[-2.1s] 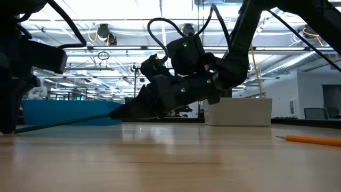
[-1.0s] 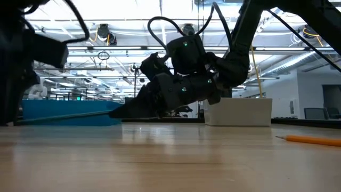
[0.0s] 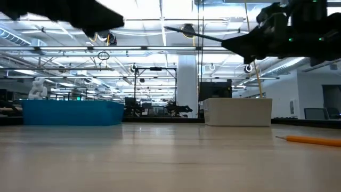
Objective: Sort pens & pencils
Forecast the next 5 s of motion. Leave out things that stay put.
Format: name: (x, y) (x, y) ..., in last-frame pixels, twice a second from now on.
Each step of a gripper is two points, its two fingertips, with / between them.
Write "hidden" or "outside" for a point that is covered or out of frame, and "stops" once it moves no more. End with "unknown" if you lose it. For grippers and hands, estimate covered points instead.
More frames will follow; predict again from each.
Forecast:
green pencil: (195, 35) (201, 44) (217, 89) (231, 92) hidden hidden hidden hidden hidden hidden hidden
robot's left gripper: (124, 24)/(123, 19) (120, 25)/(118, 19) (120, 25)/(118, 19) (120, 26)/(118, 19) (120, 27)/(118, 20) (120, 27)/(118, 21) (114, 22)/(107, 13) (120, 34)/(118, 29) (119, 34)/(116, 27) (64, 60)/(49, 48) outside
robot's right gripper: (221, 43)/(221, 43) (229, 51)/(229, 51) (242, 83)/(243, 83) (254, 82)/(255, 82) (256, 83)/(257, 83) (238, 48)/(239, 54) (234, 39)/(229, 48) (233, 46)/(227, 54) stops

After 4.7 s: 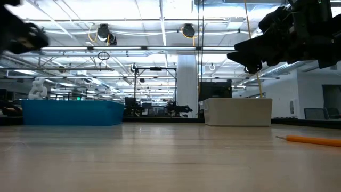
dark pencil: hidden hidden hidden hidden hidden hidden (102, 110) (140, 91) (150, 72) (160, 53) (167, 42)
robot's left gripper: outside outside outside outside outside (43, 109)/(43, 109) (140, 90)/(140, 90) (161, 50)/(161, 50) outside outside (162, 2)/(162, 2)

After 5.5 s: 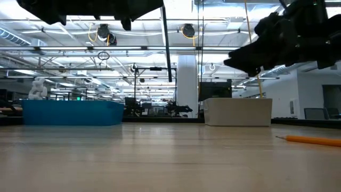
dark pencil: (167, 43) (167, 44) (168, 44) (167, 44) (167, 45) (207, 33) (249, 23) (244, 39) (232, 64) (223, 84) hidden
robot's left gripper: (162, 2)/(162, 2) (163, 4)/(163, 4) (163, 3)/(163, 3) (163, 5)/(163, 5) (162, 8)/(162, 5) (128, 14)/(126, 3) (109, 26)/(107, 18) (109, 22)/(106, 13) stops
robot's right gripper: (228, 53)/(224, 60) (179, 59)/(180, 62) (161, 62)/(162, 66) (163, 65)/(163, 67) (163, 67)/(163, 67) (204, 54)/(204, 54) (241, 43)/(240, 43) (233, 56)/(233, 57) (229, 72)/(229, 72) (241, 98)/(241, 97) (253, 103)/(253, 102)

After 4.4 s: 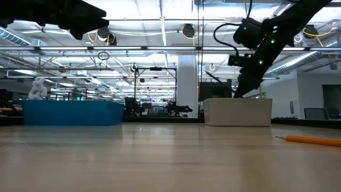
robot's right gripper: (238, 94)/(238, 94) (253, 103)/(254, 103) (251, 101)/(251, 97) (217, 43)/(219, 47) (206, 42)/(202, 48) (206, 45)/(202, 52) (226, 70)/(222, 82) (260, 99)/(257, 108) (277, 123)/(272, 128) (277, 139)/(276, 139) (270, 138)/(270, 138)

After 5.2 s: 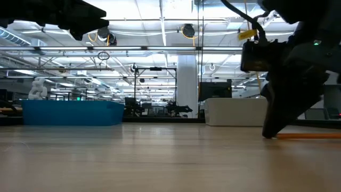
orange pencil: (313, 136) (259, 122) (222, 85) (187, 36) (186, 35) (186, 36) (188, 55) (205, 76) (226, 97) hidden hidden
white plastic bin: (239, 112) (239, 112) (239, 112) (239, 112) (239, 112) (239, 112) (239, 112) (239, 112) (239, 112) (248, 112) (248, 112)
robot's left gripper: (109, 22)/(106, 14) (109, 23)/(106, 14) (109, 23)/(106, 14) (115, 13)/(111, 3) (128, 8)/outside (128, 9)/outside (128, 9)/(125, 0) stops
robot's right gripper: (259, 135)/(259, 135) (200, 106)/(200, 106) (180, 45)/(180, 45) outside outside outside (169, 27)/(169, 27) (188, 60)/(188, 60) (208, 86)/(208, 86) (219, 94)/(219, 94) (221, 91)/(222, 89)

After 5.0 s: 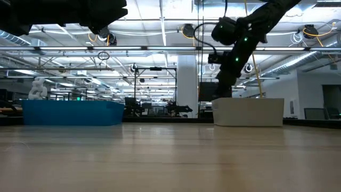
robot's left gripper: (128, 11)/(126, 3) (128, 11)/(126, 2) (112, 20)/(111, 14) (96, 25)/(96, 25) (94, 52)/(94, 52) (89, 64)/(89, 64) (85, 63)/(85, 63) (85, 64)/(85, 64) (86, 61)/(86, 60) stops
robot's right gripper: (221, 91)/(222, 89) (204, 52)/(206, 54) (201, 42)/(201, 44) (201, 39)/(201, 39) (202, 42)/(202, 42) (202, 44)/(202, 44) (204, 42)/(204, 42) (230, 45)/(230, 45) (248, 67)/(248, 67) (246, 64)/(246, 64) (256, 71)/(256, 71)

